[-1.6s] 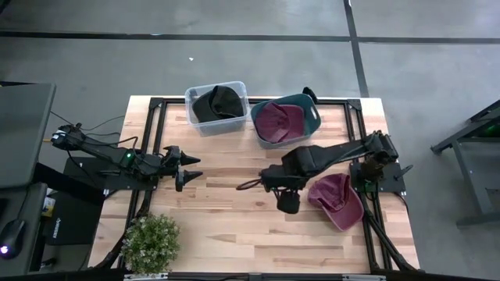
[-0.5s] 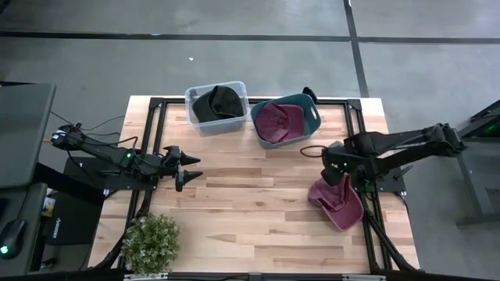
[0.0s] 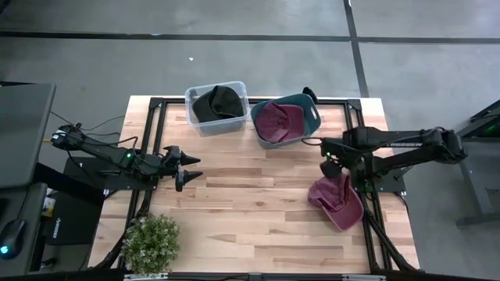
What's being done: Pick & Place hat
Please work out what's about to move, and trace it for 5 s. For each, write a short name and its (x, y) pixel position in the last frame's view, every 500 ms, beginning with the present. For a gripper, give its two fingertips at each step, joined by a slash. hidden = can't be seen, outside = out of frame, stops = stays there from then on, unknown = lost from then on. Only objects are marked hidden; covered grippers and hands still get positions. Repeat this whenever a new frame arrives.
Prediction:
robot's right gripper: (334, 173)/(344, 167) (342, 177)/(354, 173) (345, 175)/(356, 172) (335, 176)/(348, 175) (334, 179)/(346, 179) (330, 183)/(342, 181) (335, 180)/(347, 179) (335, 181)/(347, 181) (338, 183)/(347, 182) (339, 184)/(344, 184) (328, 191)/(339, 191)

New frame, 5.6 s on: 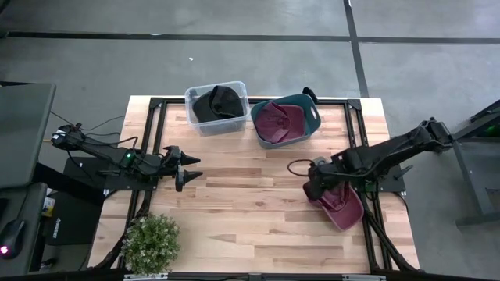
maroon baseball cap: (336, 201) (337, 203) (337, 203) (337, 203) (337, 203) (337, 203) (337, 203) (337, 203) (337, 203) (329, 201) (320, 199)
robot's right gripper: (312, 195)/(320, 190) (315, 204)/(322, 197) (310, 206)/(317, 198) (312, 208)/(318, 200) (312, 212)/(318, 204) (313, 214)/(319, 205) (315, 212)/(320, 204) (317, 211)/(319, 208) (318, 210)/(318, 210) (316, 207)/(316, 207) (311, 195)/(311, 195)

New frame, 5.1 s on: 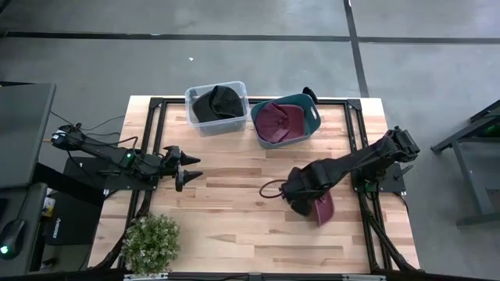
maroon baseball cap: (317, 198) (302, 184) (286, 170) (282, 159) (284, 150) (281, 135) (285, 122) (286, 115) (284, 110) (285, 104) (286, 101)
robot's right gripper: (310, 192)/(311, 192) (299, 180)/(300, 179) (288, 174)/(288, 173) (294, 166)/(295, 165) (296, 155)/(296, 155) (285, 136)/(285, 136) (287, 124)/(287, 124) (282, 117)/(282, 117) (278, 115)/(278, 115) (279, 112)/(279, 112) (277, 105)/(277, 105)

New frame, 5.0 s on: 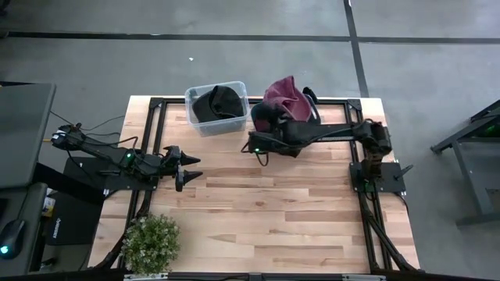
maroon baseball cap: (287, 101) (283, 103) (281, 105) (279, 105) (277, 108) (276, 111) stops
robot's right gripper: (278, 105)/(278, 105) (274, 104)/(274, 104) (271, 104)/(271, 104) (268, 112)/(267, 112) (266, 125)/(265, 124) (265, 130)/(264, 127) (271, 137)/(271, 128) (278, 137)/(279, 129) (281, 136)/(281, 135) (272, 142)/(278, 130) (275, 140)/(281, 128)

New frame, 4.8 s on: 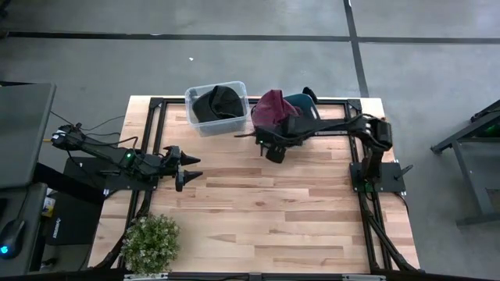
maroon baseball cap: (275, 112) (275, 112) (275, 112) (275, 112) (275, 112) (275, 114) (276, 115) (281, 119) (280, 122) stops
robot's right gripper: (278, 144)/(283, 132) (277, 142)/(284, 131) (275, 139)/(282, 128) (276, 138)/(283, 127) (276, 137)/(280, 131) (278, 135)/(278, 134) (282, 134)/(282, 134) (289, 132)/(289, 132) (287, 134)/(287, 134) (286, 139)/(286, 139) (286, 139)/(286, 137)

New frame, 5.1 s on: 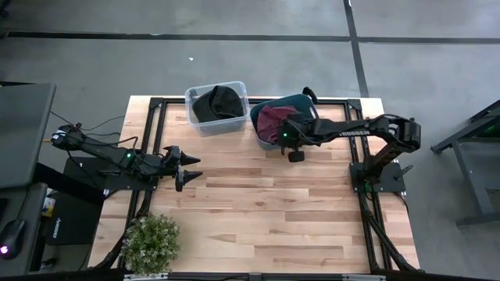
robot's right gripper: (286, 139)/(286, 136) (285, 138)/(285, 130) (281, 139)/(282, 133) (280, 134)/(280, 133) (277, 140)/(277, 140) (292, 140)/(292, 140) (302, 144)/(302, 144) (303, 148)/(303, 148) (306, 144)/(306, 144) (314, 141)/(314, 141) (315, 145)/(315, 145)

